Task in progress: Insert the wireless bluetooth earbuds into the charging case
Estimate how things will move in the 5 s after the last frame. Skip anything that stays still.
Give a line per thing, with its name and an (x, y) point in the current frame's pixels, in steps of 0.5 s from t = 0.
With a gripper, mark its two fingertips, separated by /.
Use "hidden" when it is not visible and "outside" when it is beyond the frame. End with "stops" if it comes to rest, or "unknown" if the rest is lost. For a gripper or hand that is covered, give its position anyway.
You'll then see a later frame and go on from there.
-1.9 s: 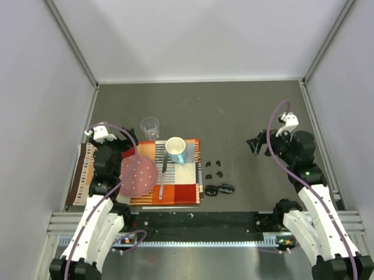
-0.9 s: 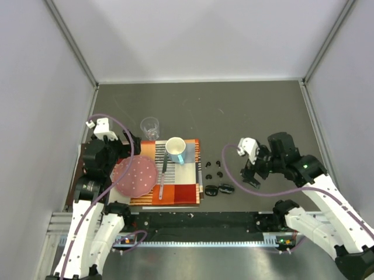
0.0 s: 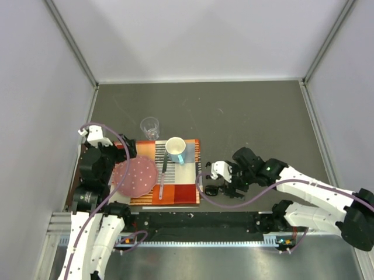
black oval charging case: (226, 188) (226, 188) (226, 188) (226, 188) (225, 178) (221, 172) (214, 167) (210, 164) (210, 163) (211, 162) (195, 142)
robot's left gripper: (113, 143)/(133, 139) (113, 143)/(133, 139) (113, 144)/(134, 140) (113, 144)/(134, 140) (110, 145)/(130, 139) (132, 139)/(149, 141) (174, 150)/(187, 157) (197, 159)/(210, 165) (203, 159)/(214, 164) (209, 161)/(212, 163) (190, 137)/(194, 139)
robot's right gripper: (230, 196)/(231, 179) (227, 196)/(228, 181) (227, 194)/(229, 183) (227, 191)/(229, 183) (227, 184)/(228, 176) (227, 177)/(229, 168) (213, 170)/(216, 162) (208, 168)/(212, 160) (208, 166)/(212, 158) (209, 168)/(215, 157) (219, 146)/(238, 132)

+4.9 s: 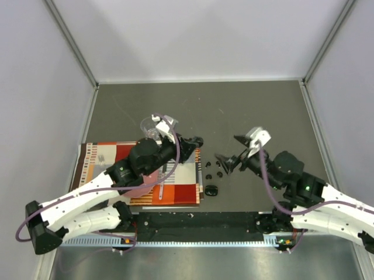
black oval charging case: (196, 142) (186, 141) (188, 146) (192, 149) (191, 150) (191, 150) stops
robot's left gripper: (193, 142)/(197, 144) (177, 134)/(181, 137) (185, 148)/(188, 152) (188, 148)/(191, 153) (189, 149)/(192, 154) (189, 149)/(192, 153) (191, 148)/(196, 156) stops
robot's right gripper: (216, 152)/(234, 136) (223, 117)/(233, 121) (210, 138)/(213, 148) (199, 142)/(200, 153) (192, 146)/(192, 153) (192, 146)/(192, 151) stops

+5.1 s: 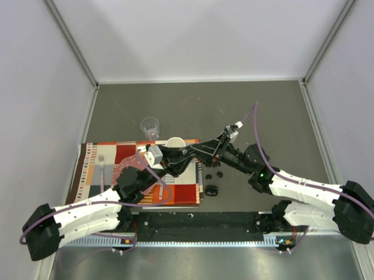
black oval charging case: (188, 150) (188, 150) (188, 151) (189, 151) (185, 144) (187, 125) (192, 149) (200, 156) stops
robot's left gripper: (192, 147)/(196, 153) (191, 147)/(196, 154) (192, 147)/(195, 152) (191, 149)/(195, 153) (186, 140)/(190, 145) (187, 122)/(192, 126) (194, 146)/(197, 152) (202, 153)/(204, 159) (205, 155)/(207, 161) (204, 153)/(206, 160) (205, 152)/(207, 158)
robot's right gripper: (191, 146)/(190, 151) (191, 147)/(190, 151) (191, 147)/(190, 151) (196, 145)/(198, 153) (214, 140)/(226, 143) (218, 137)/(234, 139) (221, 158)/(233, 153) (209, 160)/(219, 156) (207, 156)/(216, 154) (207, 156)/(216, 154) (205, 157)/(213, 155)

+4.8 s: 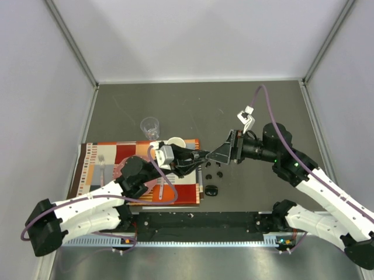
robot's right gripper: (206, 155)/(215, 154) (205, 158)/(212, 155) (201, 156)/(208, 156) (201, 154)/(205, 155) (200, 148)/(202, 150) (202, 149)/(204, 151) (202, 150)/(204, 152) (200, 151)/(200, 152) stops

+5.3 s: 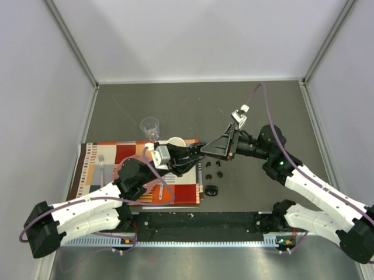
black oval charging case: (197, 149) (187, 151) (179, 154) (180, 157) (181, 157) (181, 157) (181, 157) (181, 157) (186, 159) (195, 165) (196, 169)
black earbud: (220, 174) (220, 174) (220, 174) (220, 174) (220, 174) (219, 173) (219, 173) (220, 167) (218, 158) (209, 165) (202, 169)
robot's left gripper: (202, 149)/(204, 155) (186, 149)/(189, 154) (182, 154)/(185, 159) (185, 157)/(188, 163) (185, 157)/(188, 163) (185, 157)/(187, 163) (185, 157)/(187, 163) (185, 157)/(187, 163) (189, 159)/(191, 164) (199, 165)/(200, 171) (201, 170)/(201, 177)
robot's right gripper: (201, 149)/(203, 152) (215, 153)/(222, 155) (224, 173)/(229, 174) (224, 174)/(228, 174) (221, 172)/(225, 172) (219, 171)/(222, 171) (219, 171)/(219, 171) (220, 168)/(220, 168) (225, 152)/(225, 152) (210, 167)/(210, 167) (205, 167)/(205, 167)

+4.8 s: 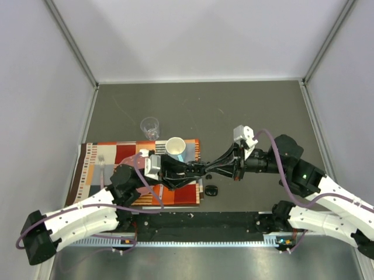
black oval charging case: (196, 169) (195, 168) (193, 166) (189, 163) (188, 161) (186, 159) (187, 159) (187, 159) (188, 161) stops
black earbud: (203, 169) (200, 169) (197, 166) (194, 164) (192, 161) (191, 160) (192, 160) (192, 160) (192, 160) hidden hidden
robot's left gripper: (200, 169)/(201, 176) (202, 169)/(202, 176) (198, 165)/(198, 172) (193, 162)/(194, 169) (192, 159)/(193, 166) (191, 158)/(193, 164) (191, 158)/(193, 164) (192, 158)/(194, 164) (192, 159)/(194, 165) stops
robot's right gripper: (205, 167)/(205, 167) (203, 169)/(203, 169) (206, 171)/(208, 162) (217, 166)/(223, 148) (217, 161)/(226, 149) (210, 159)/(219, 147) (203, 157)/(213, 146) (197, 161)/(205, 151) (191, 160)/(201, 151) (191, 158)/(201, 149) (192, 156)/(200, 147)

